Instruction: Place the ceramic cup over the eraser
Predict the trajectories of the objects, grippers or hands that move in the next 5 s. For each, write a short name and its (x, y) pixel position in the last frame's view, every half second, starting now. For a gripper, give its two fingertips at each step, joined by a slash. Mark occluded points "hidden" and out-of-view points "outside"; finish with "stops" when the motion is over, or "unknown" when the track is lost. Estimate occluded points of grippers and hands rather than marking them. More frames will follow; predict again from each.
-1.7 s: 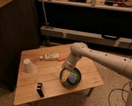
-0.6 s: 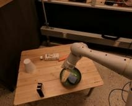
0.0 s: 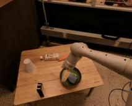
robot's right gripper: (62, 80)/(61, 68) (62, 80)/(61, 68) (60, 68)/(61, 56) (58, 53)/(60, 43) (50, 49)/(51, 39) (36, 54)/(37, 43) (36, 54)/(37, 43) (33, 59)/(32, 46) (30, 63)/(28, 51) (28, 66)/(26, 55) (27, 69)/(25, 58)

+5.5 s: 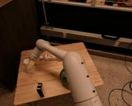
white ceramic cup: (29, 66) (30, 65) (31, 62) (36, 56) (41, 62) (39, 66) (40, 74) (39, 78) (38, 80) (38, 82) (38, 85)
robot's right gripper: (26, 69)/(24, 59) (25, 67)/(23, 63) (25, 61)/(25, 60) (29, 55)/(29, 55) (36, 61)/(35, 61) (34, 64)/(34, 63) (33, 75)/(32, 74) (33, 78)/(32, 77) (30, 80)/(30, 79) (30, 81)/(30, 80) (32, 83)/(31, 82)

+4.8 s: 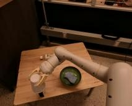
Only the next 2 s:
white ceramic cup: (38, 84) (38, 87) (38, 92) (39, 92) (40, 92)
robot's right gripper: (32, 83)/(31, 82) (32, 87)/(31, 86) (35, 97)/(26, 89) (37, 98)/(24, 86) (37, 97)/(26, 85)

